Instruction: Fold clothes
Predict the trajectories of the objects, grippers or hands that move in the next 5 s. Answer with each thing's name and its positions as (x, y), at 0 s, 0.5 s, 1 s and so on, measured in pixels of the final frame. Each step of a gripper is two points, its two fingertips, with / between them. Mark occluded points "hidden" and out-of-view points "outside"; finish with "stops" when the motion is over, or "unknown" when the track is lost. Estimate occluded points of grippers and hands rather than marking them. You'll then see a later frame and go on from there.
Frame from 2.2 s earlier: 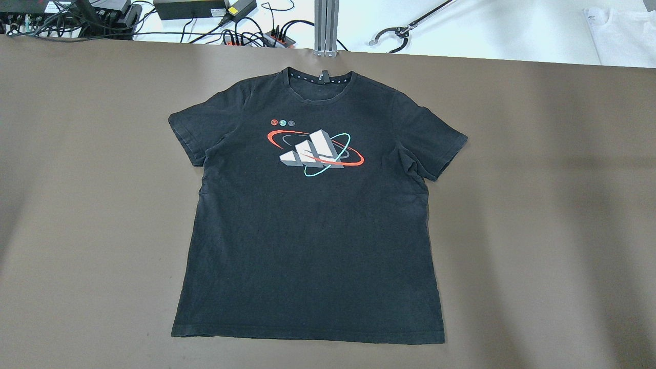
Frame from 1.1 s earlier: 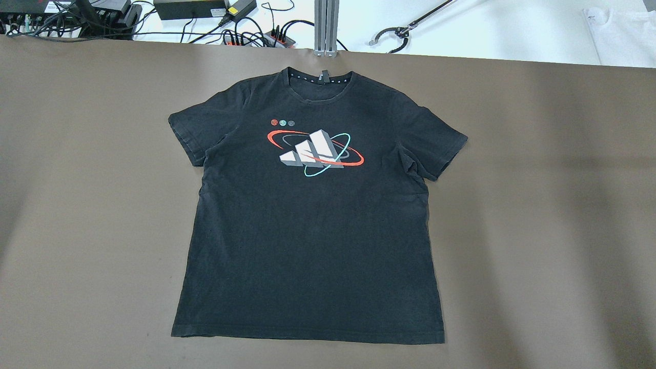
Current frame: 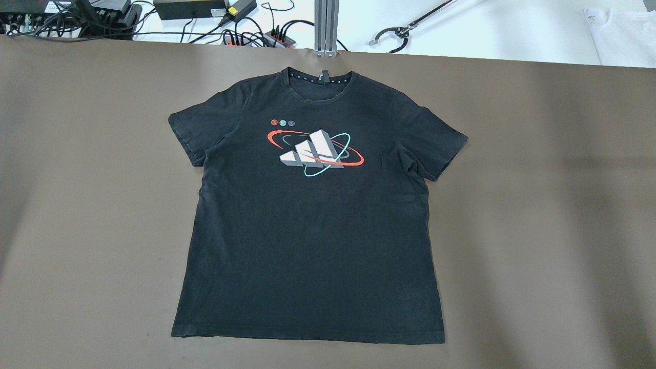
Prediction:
robot's left gripper: outside outside outside/(19, 65) (83, 65)/(114, 81) (139, 95)/(167, 107) (147, 103)/(174, 114) (151, 106)/(178, 117) (163, 113)/(186, 121) (165, 115)/(183, 122) (169, 123)/(170, 123) (182, 116)/(182, 116)
robot's right gripper: outside outside (581, 128)/(622, 110) (495, 122)/(529, 108) (480, 127)/(513, 113) (477, 129)/(510, 115) stops

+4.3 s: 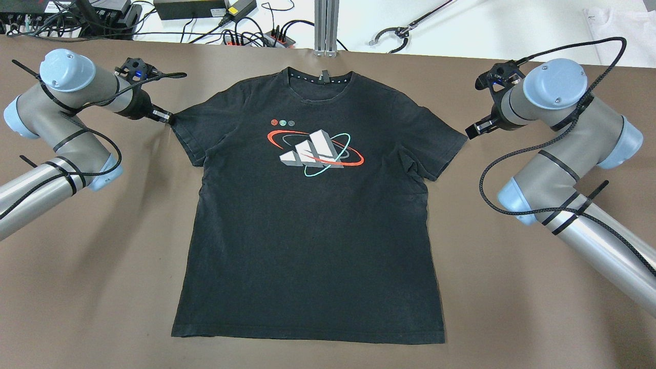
robot's left gripper: (168, 120)/(175, 123) (174, 121)/(174, 121) (198, 109)/(198, 109) (249, 112)/(249, 111) (282, 123)/(282, 123) (292, 133)/(293, 133) (291, 130)/(310, 128) (282, 132)/(314, 129) (284, 136)/(316, 133) stops
robot's right gripper: (475, 132)/(507, 117) (476, 133)/(508, 118) (476, 133)/(508, 118) (474, 132)/(506, 118) (474, 132)/(506, 118) (473, 134)/(505, 119) (467, 132)/(499, 121) (450, 127)/(479, 126) (459, 138)/(486, 140) (456, 143)/(477, 145) (455, 142)/(469, 144)

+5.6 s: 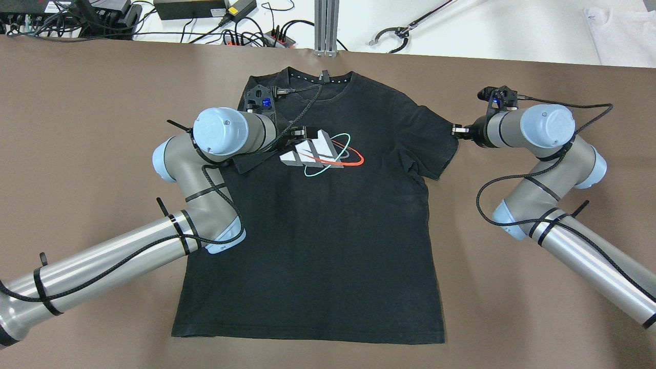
robot's left gripper: (281, 137)/(313, 135) (270, 135)/(302, 134) (263, 129)/(294, 129) (262, 127)/(293, 127) (262, 118)/(294, 117) (240, 151)/(270, 143) (219, 232)/(248, 220) (181, 309)/(211, 298) (162, 332)/(192, 321) (169, 331)/(192, 323) (178, 328)/(187, 325)
robot's right gripper: (456, 134)/(457, 134) (424, 113)/(424, 114) (365, 117)/(366, 117) (356, 121)/(356, 121) (331, 115)/(352, 120) (319, 149)/(353, 159) (344, 242)/(378, 256) (385, 299)/(418, 314) (420, 307)/(451, 321) stops

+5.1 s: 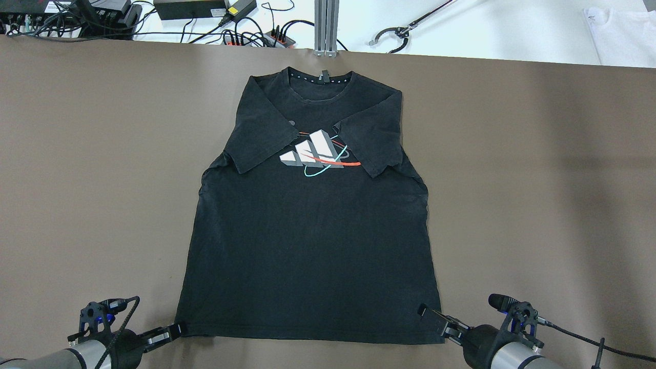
dark printed t-shirt: (313, 217) (313, 217) (313, 217) (313, 217) (313, 217) (313, 217) (313, 215) (313, 204) (313, 194) (312, 196) (302, 275)
robot's left gripper: (178, 328)/(187, 325) (183, 327)/(184, 326) (183, 327)/(184, 326) (184, 327)/(184, 326) (185, 327)/(186, 326) (187, 325)/(188, 325) (181, 312)/(182, 312) (184, 255)/(185, 255) (182, 214)/(183, 214) (174, 241)/(176, 241) (125, 354)/(126, 354)
robot's right gripper: (421, 307)/(452, 322) (430, 313)/(462, 326) (433, 327)/(463, 338) (428, 335)/(450, 342) (432, 335)/(441, 339) (438, 335)/(439, 335) (433, 321)/(434, 321) (455, 270)/(456, 270) (436, 224)/(437, 224) (434, 255)/(435, 255) outside

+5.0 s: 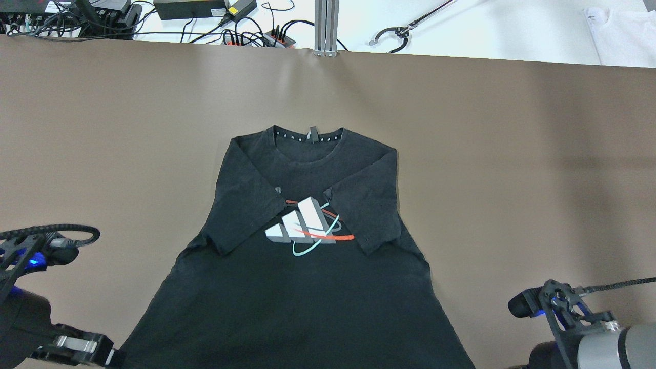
dark printed t-shirt: (301, 279) (301, 293) (298, 256) (295, 241) (294, 230) (293, 219) stops
robot's left gripper: (123, 358)/(124, 359) (125, 353)/(126, 353) (167, 237)/(168, 237) (175, 170)/(177, 169) (189, 146)/(190, 146) (190, 144)/(191, 144) (179, 138)/(198, 138) (152, 179)/(184, 183) (160, 227)/(189, 232) (170, 244)/(193, 249) (169, 255)/(193, 261)
robot's right gripper: outside outside (433, 295)/(434, 295) (430, 220)/(431, 221) (418, 190)/(419, 190) (412, 185)/(413, 185) (408, 172)/(427, 173) (399, 171)/(434, 170) stops

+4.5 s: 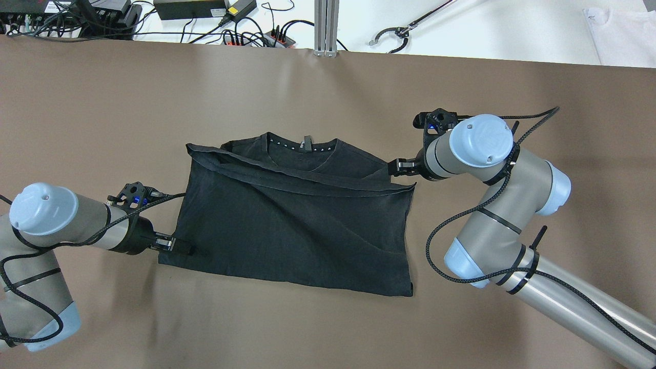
dark printed t-shirt: (293, 216) (293, 216) (292, 216) (291, 212) (295, 195) (300, 175) (304, 161) stops
robot's left gripper: (170, 245)/(194, 250) (169, 255)/(192, 262) (176, 262)/(180, 263) (168, 241)/(169, 242) (189, 166)/(191, 166) (228, 98)/(229, 98) (246, 71)/(249, 72) (205, 43)/(231, 51) (190, 46)/(220, 55) (197, 54)/(227, 63) (196, 57)/(226, 66)
robot's right gripper: (397, 172)/(431, 172) (397, 172)/(431, 172) (397, 172)/(431, 172) (397, 172)/(431, 172) (397, 173)/(432, 173) (398, 173)/(433, 173) (398, 174)/(432, 173) (390, 175)/(424, 176) (363, 186)/(394, 200) (357, 205)/(383, 222) (362, 208)/(381, 221)

